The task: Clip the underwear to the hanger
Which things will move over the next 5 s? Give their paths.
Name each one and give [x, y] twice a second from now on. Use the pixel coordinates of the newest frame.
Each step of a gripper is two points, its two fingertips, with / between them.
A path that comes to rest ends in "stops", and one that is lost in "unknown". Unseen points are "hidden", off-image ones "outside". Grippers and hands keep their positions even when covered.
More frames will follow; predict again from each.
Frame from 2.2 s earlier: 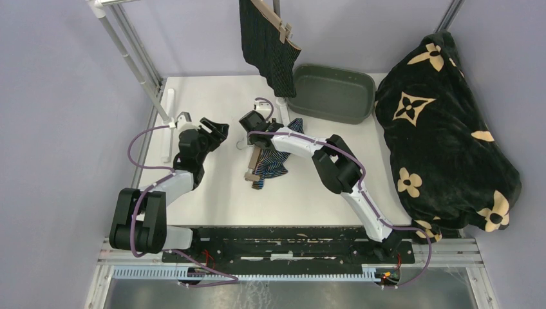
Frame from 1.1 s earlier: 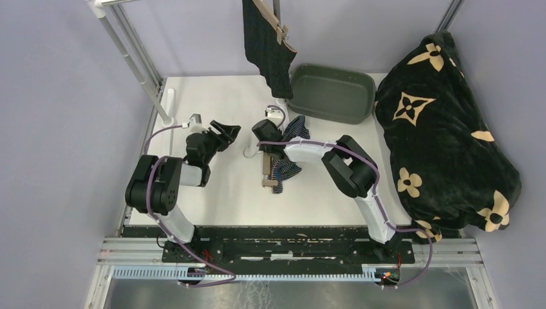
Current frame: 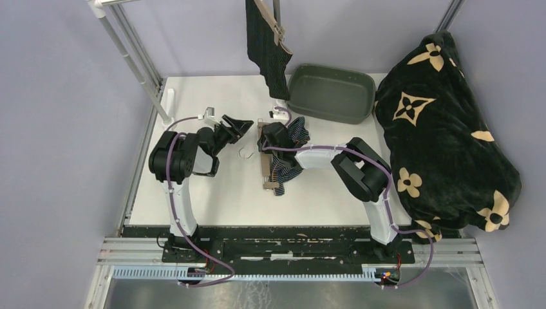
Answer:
robot's left gripper: [247, 127]/[253, 121] [253, 125]/[259, 121] [256, 125]/[262, 121] [257, 126]/[262, 122] [258, 124]/[260, 122] [259, 122]/[259, 122] [257, 124]/[257, 124] stops
robot's right gripper: [259, 142]/[265, 142] [257, 141]/[263, 141] [256, 142]/[262, 142] [256, 142]/[262, 141] [256, 141]/[262, 141] [256, 141]/[272, 141] [280, 121]/[295, 120] [290, 123]/[304, 121] [295, 131]/[295, 131] [273, 123]/[279, 122] [292, 126]/[298, 125]

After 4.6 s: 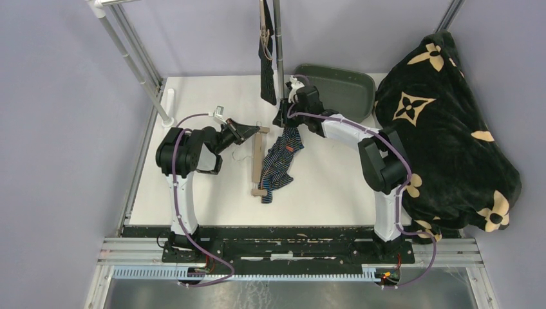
wooden clip hanger: [257, 160] [256, 160] [256, 160] [256, 160] [255, 160] [254, 158] [254, 152] [262, 158] [266, 160] [267, 162] [270, 163]
robot's left gripper: [259, 128]/[259, 128] [257, 127]/[257, 127] [257, 127]/[257, 127] [257, 128]/[257, 128] [257, 128]/[257, 128] [255, 127]/[255, 127] [255, 116]/[255, 116] [268, 123]/[268, 123] [270, 124]/[270, 124] [272, 126]/[272, 126] [277, 127]/[277, 127]
robot's right gripper: [275, 122]/[280, 121] [293, 127]/[300, 126] [298, 133]/[306, 131] [296, 138]/[304, 136] [295, 138]/[298, 137] [302, 135]/[302, 135] [301, 125]/[301, 125] [295, 120]/[295, 120] [292, 120]/[292, 120] stops

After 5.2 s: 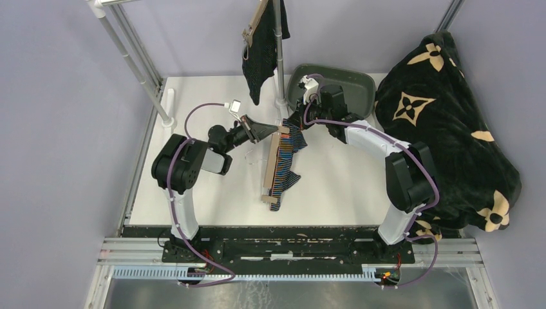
navy striped underwear: [287, 161] [289, 160] [292, 155] [294, 151] [296, 148] [297, 144] [299, 142] [301, 140] [303, 138] stops
wooden clip hanger: [271, 163] [275, 162] [282, 156] [285, 150] [287, 144] [289, 141] [291, 138] [293, 136] stops
robot's left gripper: [278, 128]/[278, 128] [278, 127]/[279, 127] [278, 130]/[280, 130] [266, 133]/[269, 132] [268, 147]/[272, 146] [277, 151]/[282, 151] [287, 151]/[291, 153] [292, 148]/[297, 151] [295, 148]/[298, 150] [296, 151]/[296, 151] [289, 152]/[289, 152]
robot's right gripper: [288, 120]/[288, 120] [287, 118]/[287, 118] [289, 115]/[289, 115] [299, 113]/[299, 113] [303, 105]/[303, 105] [304, 103]/[304, 103] [305, 99]/[305, 99] [305, 99]/[305, 99] [305, 98]/[305, 98] [311, 98]/[311, 98] [317, 106]/[318, 105]

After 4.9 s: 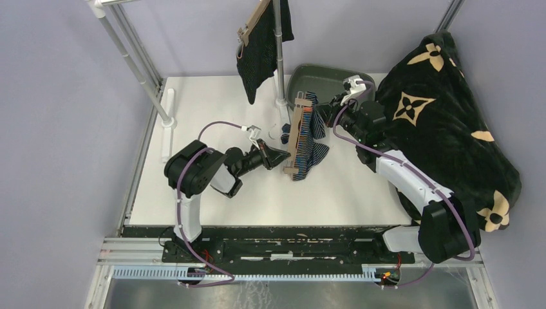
navy striped underwear: [307, 139] [305, 141] [303, 141] [292, 141] [267, 150] [244, 151] [244, 154] [245, 157] stops
wooden clip hanger: [295, 135] [293, 135] [290, 133] [278, 132] [250, 141] [228, 135] [232, 137] [236, 140] [240, 142] stops
robot's left gripper: [290, 153]/[290, 153] [287, 151]/[287, 151] [283, 148]/[284, 148] [269, 146]/[270, 146] [243, 155]/[243, 155] [219, 137]/[220, 136] [225, 143]/[226, 143] [230, 142]/[231, 142] [234, 145]/[235, 145] stops
robot's right gripper: [317, 105]/[317, 105] [314, 114]/[319, 112] [306, 123]/[313, 123] [310, 120]/[318, 120] [309, 121]/[317, 121] [308, 122]/[316, 122] [298, 126]/[304, 125] [259, 141]/[263, 136] [243, 132]/[247, 126] [236, 128]/[238, 126] [238, 129]/[238, 129]

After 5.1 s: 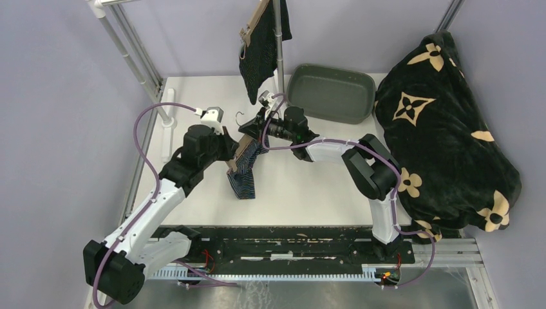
navy striped underwear: [246, 161] [247, 162] [247, 163] [242, 155] [231, 125] [225, 76] [206, 53] [202, 43] [199, 35] [208, 32] [202, 31]
wooden clip hanger: [243, 144] [244, 147] [243, 148] [231, 139] [212, 107] [207, 60] [195, 40] [191, 32] [189, 26] [189, 22] [191, 17]
robot's left gripper: [237, 144]/[238, 144] [243, 148]/[248, 148] [246, 147]/[248, 147] [235, 142]/[237, 142] [217, 113]/[218, 113] [209, 64]/[211, 64] [197, 46]/[199, 46] [192, 33]/[194, 33] [189, 29]/[191, 28] [189, 22]/[192, 21] [191, 21]/[193, 20]
robot's right gripper: [239, 129]/[239, 129] [240, 131]/[240, 131] [240, 129]/[240, 129] [248, 121]/[256, 109] [279, 110]/[290, 100] [288, 114]/[300, 105] [292, 109]/[305, 100] [297, 109]/[311, 99] stops

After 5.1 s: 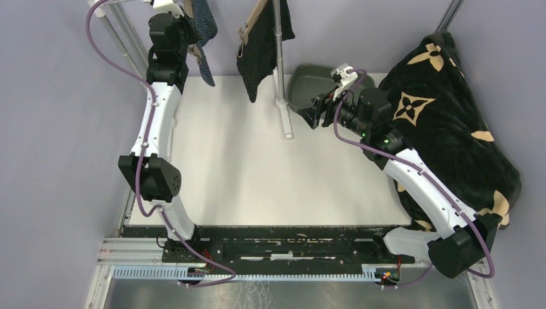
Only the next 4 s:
navy striped underwear: [201, 31] [201, 50] [203, 70] [201, 54] [196, 60] [198, 53] [197, 48] [196, 48] [189, 53]
wooden clip hanger: [191, 17] [194, 27] [192, 26] [189, 21] [186, 22] [187, 23] [185, 23] stops
robot's left gripper: [190, 21]/[192, 20] [180, 20]/[199, 15] [157, 16]/[185, 6] [200, 50]/[225, 46] [243, 65]/[268, 68] stops
robot's right gripper: [298, 109]/[312, 99] [298, 109]/[312, 99] [297, 110]/[316, 98] [312, 102]/[337, 97] [320, 102]/[346, 101] [323, 100]/[348, 99] stops

